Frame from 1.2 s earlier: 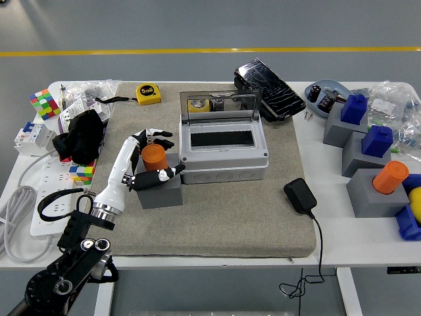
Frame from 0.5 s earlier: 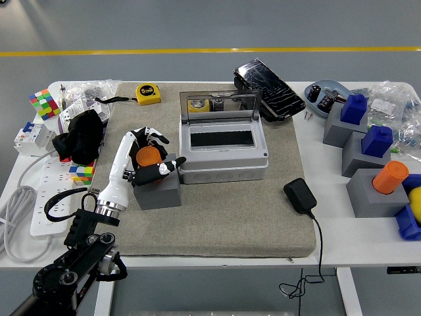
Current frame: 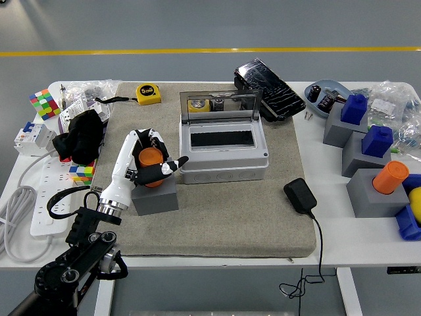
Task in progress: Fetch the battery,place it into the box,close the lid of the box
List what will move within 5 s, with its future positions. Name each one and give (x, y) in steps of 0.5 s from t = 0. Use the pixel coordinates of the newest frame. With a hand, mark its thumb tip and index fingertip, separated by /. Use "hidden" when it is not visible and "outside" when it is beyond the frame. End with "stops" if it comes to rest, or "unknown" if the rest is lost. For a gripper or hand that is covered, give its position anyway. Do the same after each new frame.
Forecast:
orange cylindrical battery: (152, 167) (180, 148) (223, 137) (222, 129) (216, 133) hidden hidden hidden hidden hidden hidden
light grey box with transparent hinged lid: (223, 139) (223, 139) (223, 139) (223, 139) (223, 139) (223, 141) (223, 142) (223, 142) (230, 149) stops
black and white robot hand: (187, 159)/(167, 156) (219, 144)/(199, 139) (261, 152)/(250, 135) (256, 150)/(248, 129) (249, 154)/(255, 126) (259, 152)/(274, 111) (264, 144)/(271, 99) (260, 138)/(256, 95) (276, 165)/(270, 123) (285, 159)/(278, 118) (216, 113)/(209, 80)

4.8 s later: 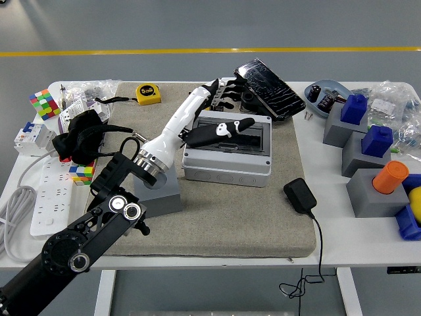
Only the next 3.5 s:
black and white robot hand: (254, 121)/(242, 80) (160, 101)/(159, 80) (124, 101)/(126, 86) (112, 103)/(113, 87) (116, 106)/(117, 90) (117, 110)/(117, 94) (121, 116)/(121, 102) (122, 121)/(122, 108)

